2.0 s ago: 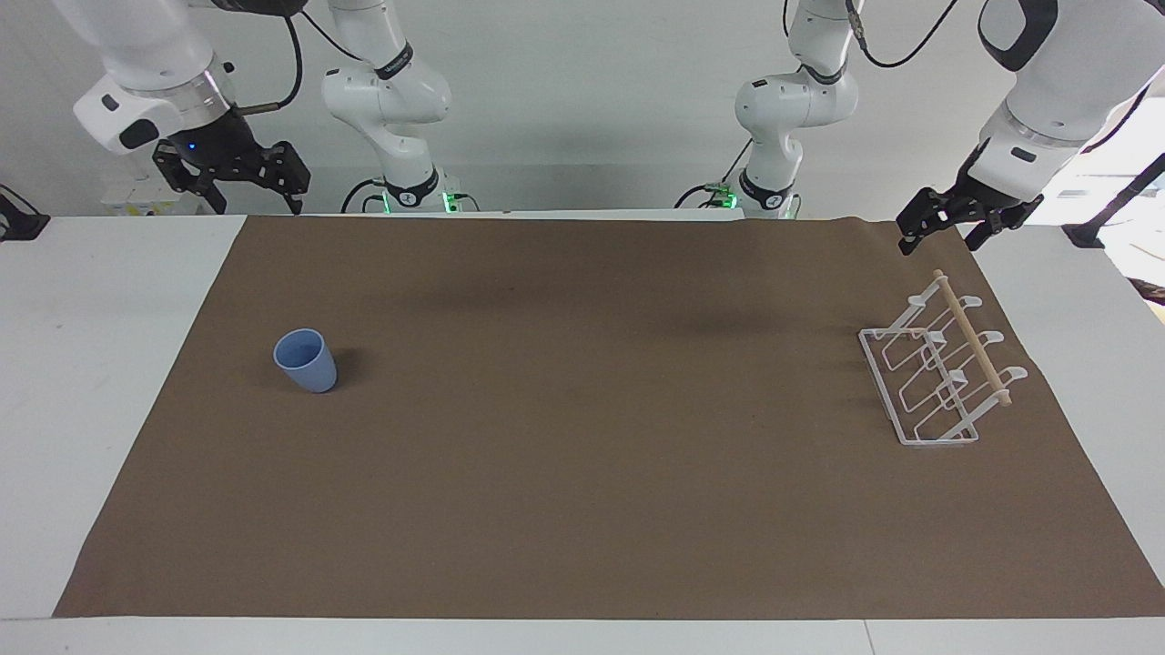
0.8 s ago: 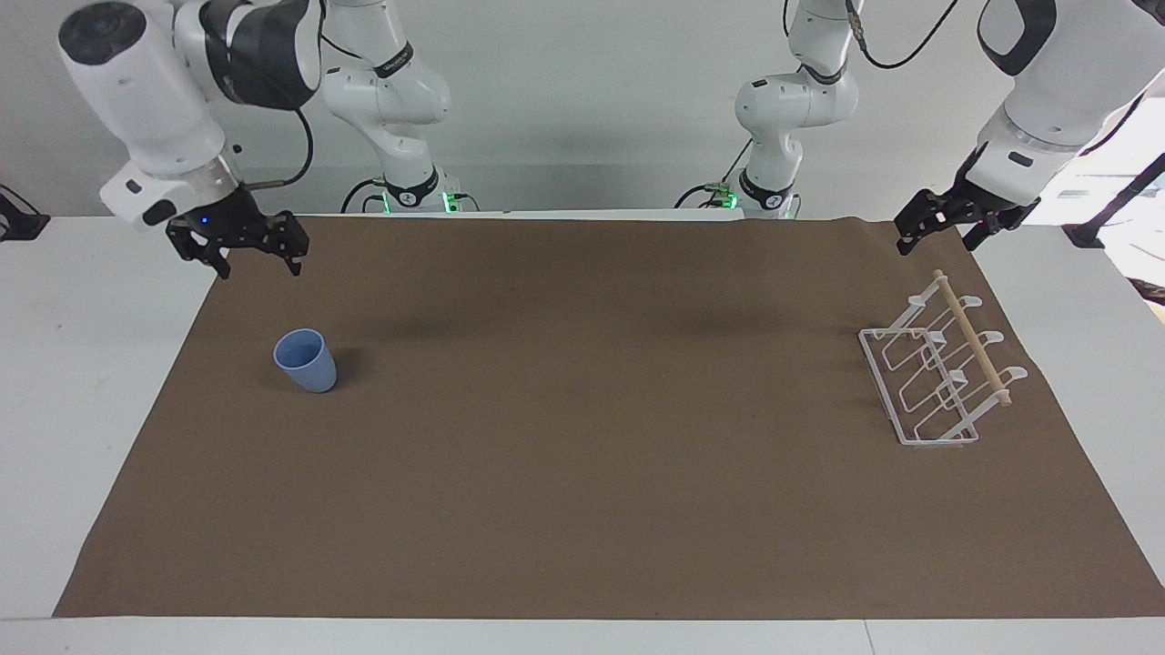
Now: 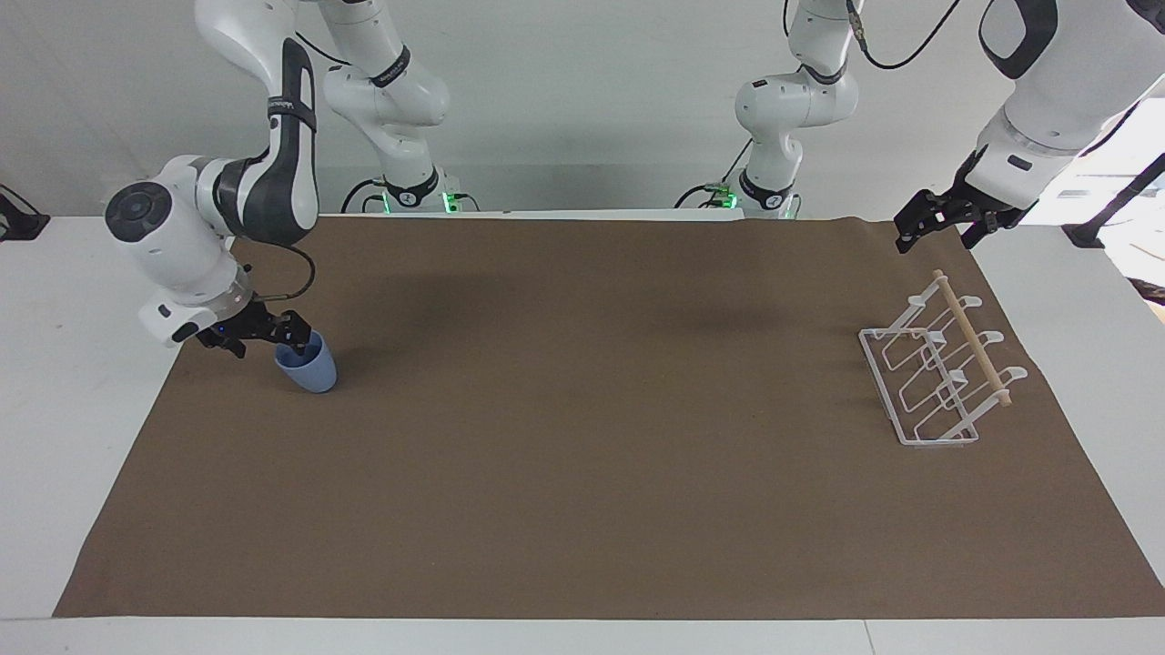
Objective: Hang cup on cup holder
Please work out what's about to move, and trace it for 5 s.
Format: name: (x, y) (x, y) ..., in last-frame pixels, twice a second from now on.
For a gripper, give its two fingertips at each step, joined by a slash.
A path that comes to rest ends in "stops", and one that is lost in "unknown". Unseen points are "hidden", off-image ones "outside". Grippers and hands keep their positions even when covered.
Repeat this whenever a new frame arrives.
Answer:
blue plastic cup: (306, 360) (306, 360) (306, 360) (304, 359) (319, 338) (413, 299) (539, 268) (616, 259) (637, 257) stops
robot's left gripper: (905, 247)/(966, 242) (905, 247)/(966, 242) (905, 247)/(966, 242) (906, 246)/(967, 240) (907, 249)/(962, 234) (874, 264)/(898, 230) (791, 260)/(790, 215) (758, 262)/(739, 212) (701, 264)/(686, 215) (670, 274)/(661, 227) (675, 292)/(663, 246)
robot's right gripper: (246, 353)/(301, 351) (250, 359)/(302, 356) (265, 362)/(297, 360) (281, 363)/(287, 362) (279, 350)/(282, 349) (392, 307)/(394, 306) (527, 274)/(529, 273) (600, 270)/(602, 268) (616, 268)/(618, 266) stops

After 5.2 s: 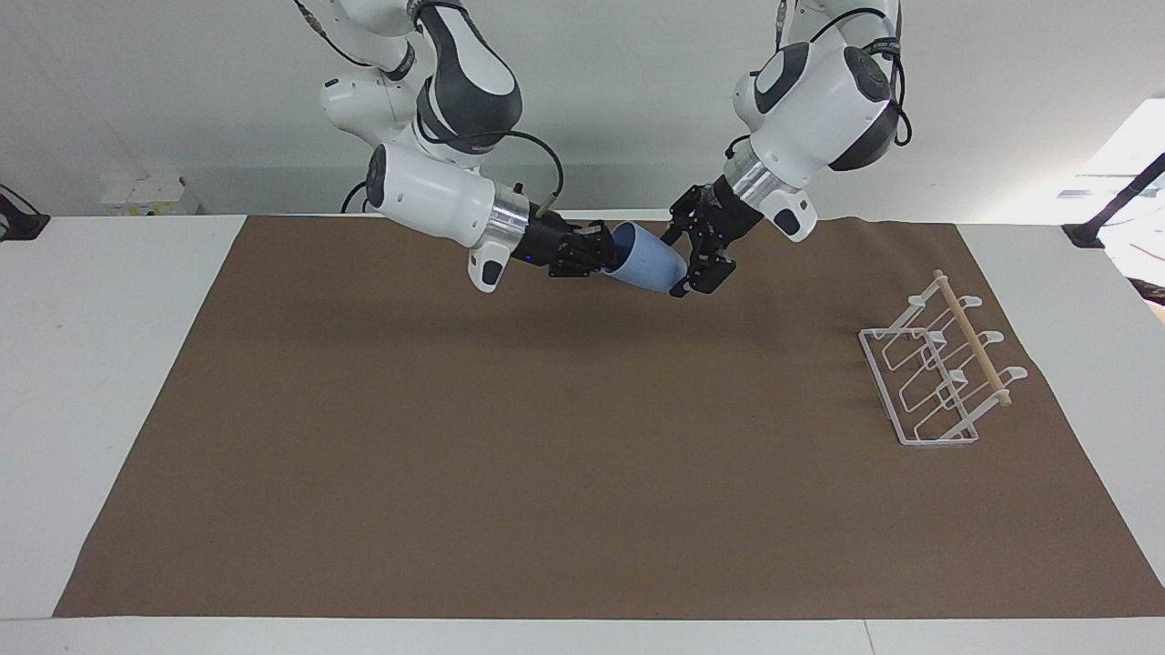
blue plastic cup: (644, 258) (644, 258) (640, 256) (639, 255) (657, 259) (731, 278) (819, 305) (908, 316) (967, 313) (973, 337) (974, 343)
robot's left gripper: (676, 294)/(663, 249) (671, 301)/(658, 258) (662, 297)/(653, 265) (660, 297)/(653, 265) (662, 297)/(655, 265) (758, 313)/(749, 280) (866, 337)/(860, 303) (949, 334)/(946, 296) (1034, 319)/(1025, 277) (1019, 350)/(1005, 310) (1024, 354)/(1009, 315)
robot's right gripper: (624, 268)/(626, 267) (624, 268)/(626, 267) (623, 267)/(625, 266) (620, 268)/(629, 263) (596, 275)/(632, 253) (491, 292)/(533, 274) (363, 285)/(417, 278) (277, 223)/(342, 225) (228, 207)/(293, 214) (225, 214)/(290, 222) (233, 210)/(298, 216)

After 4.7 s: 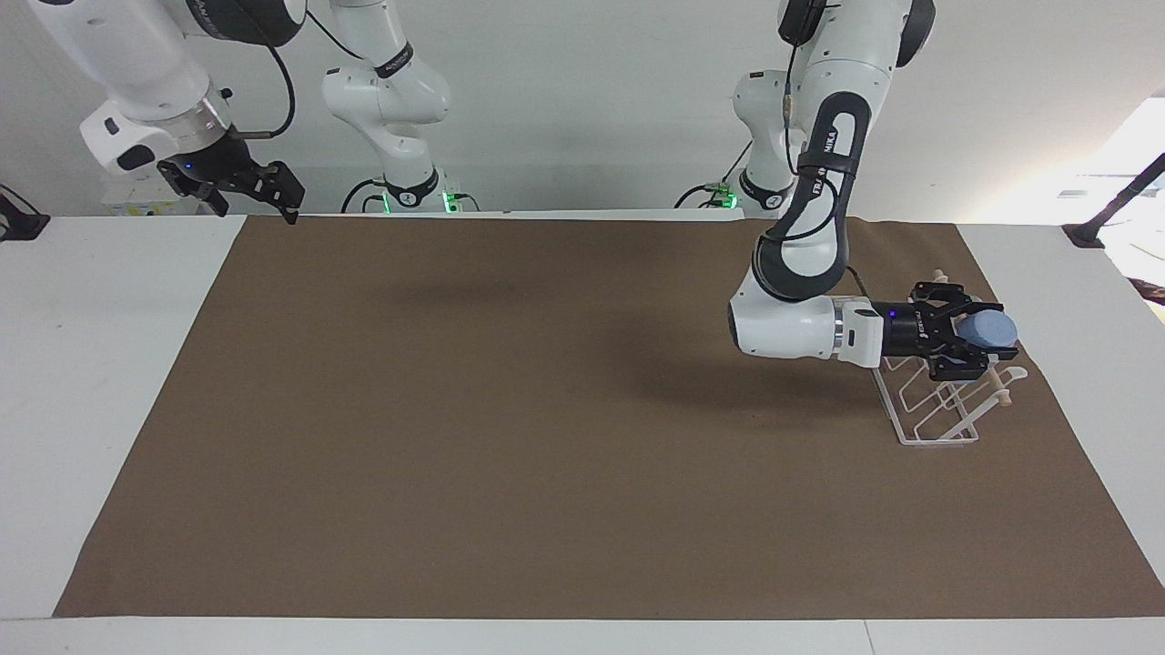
blue plastic cup: (972, 338) (975, 345) (970, 352) (955, 366) (946, 376) (935, 386) stops
robot's left gripper: (1019, 350)/(1006, 310) (1024, 357)/(1009, 318) (1020, 362)/(1006, 323) (1002, 378)/(990, 340) (998, 389)/(980, 340) (997, 387)/(976, 337) (992, 375)/(976, 320) (979, 316)/(999, 260) (923, 292)/(975, 259) (893, 259)/(951, 249) (867, 252)/(929, 251)

